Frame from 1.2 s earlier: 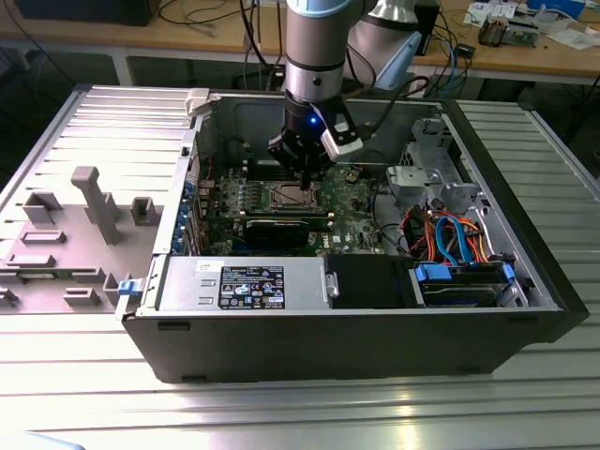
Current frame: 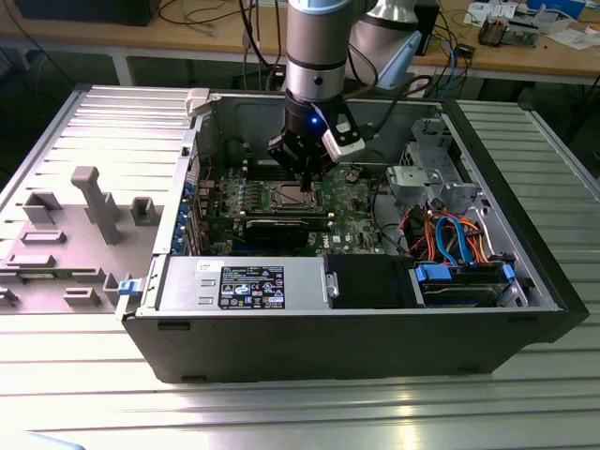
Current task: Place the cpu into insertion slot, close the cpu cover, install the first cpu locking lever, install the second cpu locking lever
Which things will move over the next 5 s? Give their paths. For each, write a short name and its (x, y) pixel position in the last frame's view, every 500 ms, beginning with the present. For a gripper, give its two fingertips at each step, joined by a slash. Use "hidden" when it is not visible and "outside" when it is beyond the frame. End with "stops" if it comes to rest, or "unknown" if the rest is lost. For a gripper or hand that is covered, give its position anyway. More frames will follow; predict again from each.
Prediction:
gripper: (306, 188)/(306, 188) (306, 192)/(306, 192) (306, 194)/(306, 194) (306, 194)/(306, 194) (306, 195)/(306, 195) (306, 193)/(306, 193) (304, 196)/(304, 196) (297, 197)/(297, 197) stops

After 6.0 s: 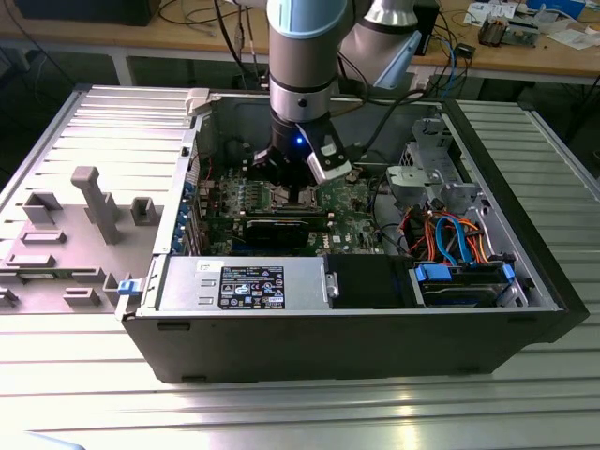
gripper: (294, 199)/(294, 199) (288, 200)/(287, 200) (285, 200)/(285, 200) (285, 200)/(285, 200) (285, 200)/(285, 200) (285, 199)/(285, 199) (281, 200)/(281, 200) (281, 203)/(280, 203) stops

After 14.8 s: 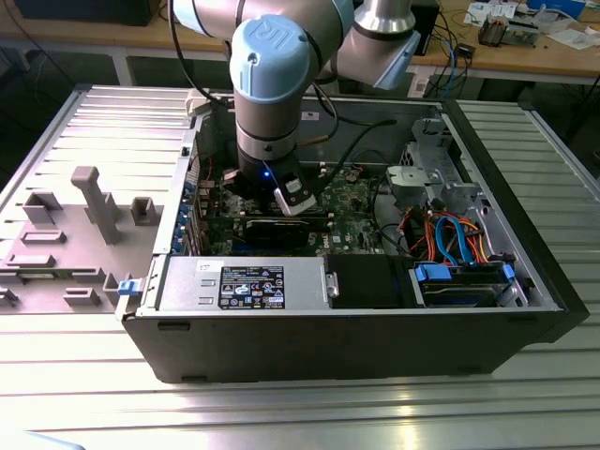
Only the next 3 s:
gripper: (265, 207)/(264, 207) (265, 207)/(264, 207) (265, 205)/(265, 205) (265, 201)/(265, 201) (265, 199)/(265, 199) (265, 194)/(265, 194) (265, 194)/(265, 194)

